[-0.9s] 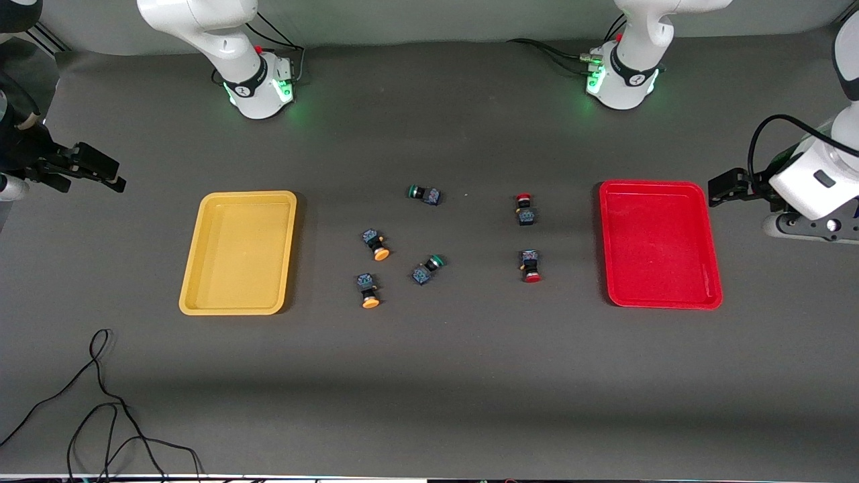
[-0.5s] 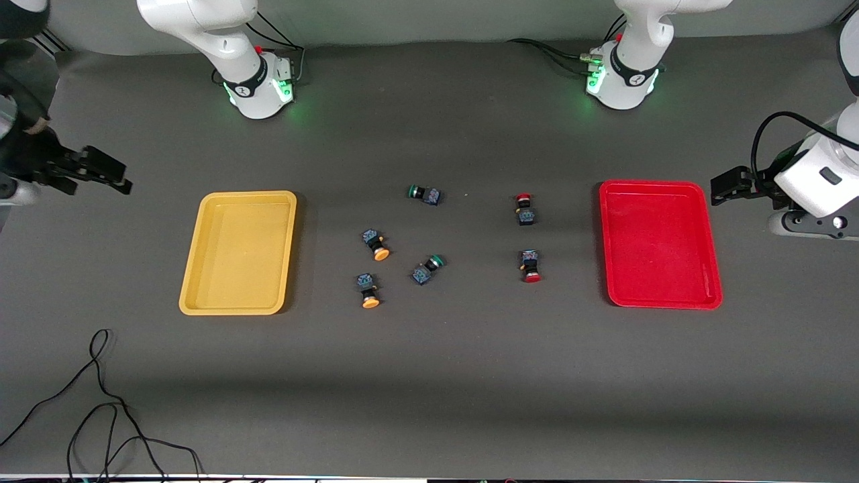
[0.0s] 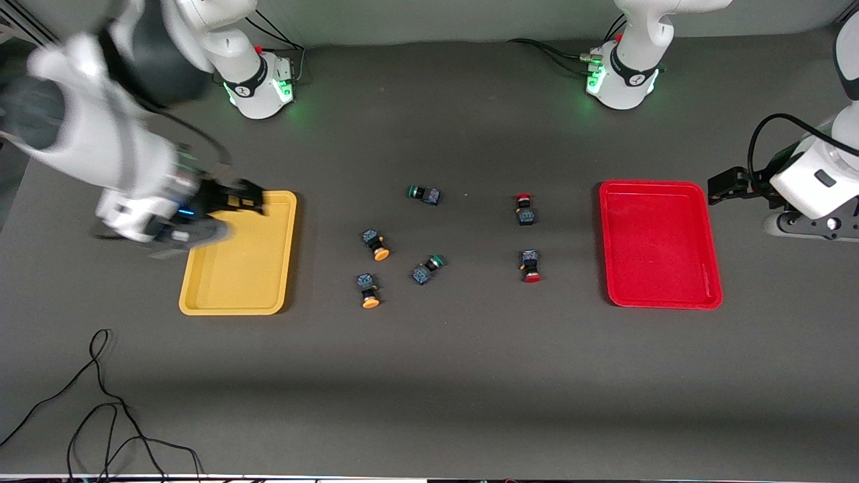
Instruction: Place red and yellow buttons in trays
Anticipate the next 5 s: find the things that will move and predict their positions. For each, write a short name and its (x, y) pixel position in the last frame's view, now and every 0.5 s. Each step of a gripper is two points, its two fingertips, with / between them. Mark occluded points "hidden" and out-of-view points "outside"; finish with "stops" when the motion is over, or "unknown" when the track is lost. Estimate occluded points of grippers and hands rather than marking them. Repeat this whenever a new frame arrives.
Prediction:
yellow push button: (376, 244) (376, 244) (376, 244) (377, 245) (323, 241) (266, 229) stops
yellow push button: (368, 290) (368, 290) (368, 290) (368, 290) (368, 290) (368, 290) (368, 290) (368, 290) (367, 291) (365, 293) (325, 291)
red push button: (525, 209) (525, 209) (525, 209) (525, 209) hidden hidden hidden hidden (632, 226) (639, 238) (643, 244)
robot's left gripper: (712, 200)/(768, 203) (634, 203)/(683, 204) (538, 181)/(583, 178) (526, 200)/(566, 197) (506, 221)/(541, 218) (509, 221)/(537, 219) (517, 223)/(532, 221) (553, 226)/(571, 223) (663, 244)/(681, 242) (634, 255)/(653, 254) (650, 253)/(692, 253)
robot's right gripper: (220, 225)/(265, 212) (335, 246)/(373, 232) (357, 250)/(389, 238) (369, 250)/(384, 245) (322, 243)/(339, 240) (249, 227)/(265, 228) (234, 240)/(269, 242) (305, 280)/(342, 278) (347, 301)/(381, 299) (361, 298)/(376, 297) (327, 299)/(340, 299)

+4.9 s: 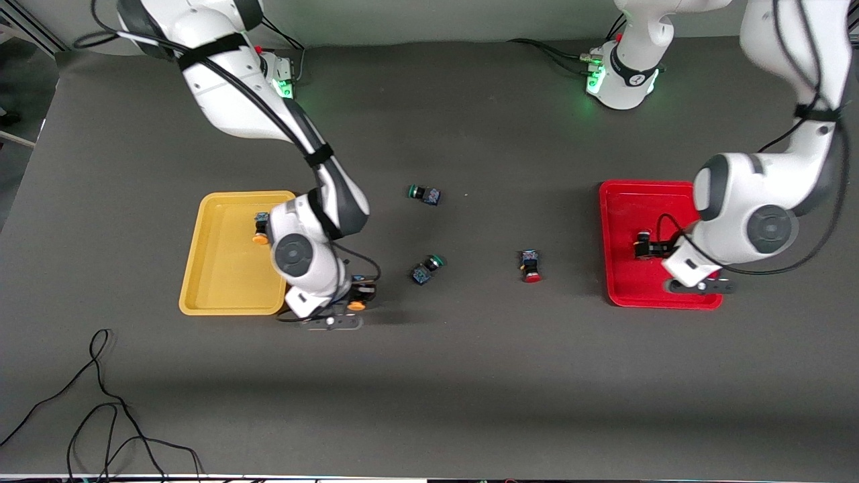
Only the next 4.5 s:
yellow push button: (358, 294) (243, 283) stops
red push button: (530, 266) (530, 266) hidden hidden hidden hidden (686, 245) (674, 247) stops
robot's left gripper: (643, 253)/(681, 253) (596, 253)/(637, 249) (507, 263)/(543, 259) (508, 270)/(538, 267) (522, 269)/(539, 267) (565, 256)/(585, 252) (700, 253)/(721, 253) (665, 250)/(692, 252) (711, 242)/(758, 243) (722, 199)/(775, 201)
robot's right gripper: (350, 301)/(363, 301) (237, 293)/(250, 293) (207, 289)/(238, 289) (105, 270)/(147, 272) (64, 232)/(114, 229) (74, 234)/(125, 230) (80, 236)/(130, 233) stops

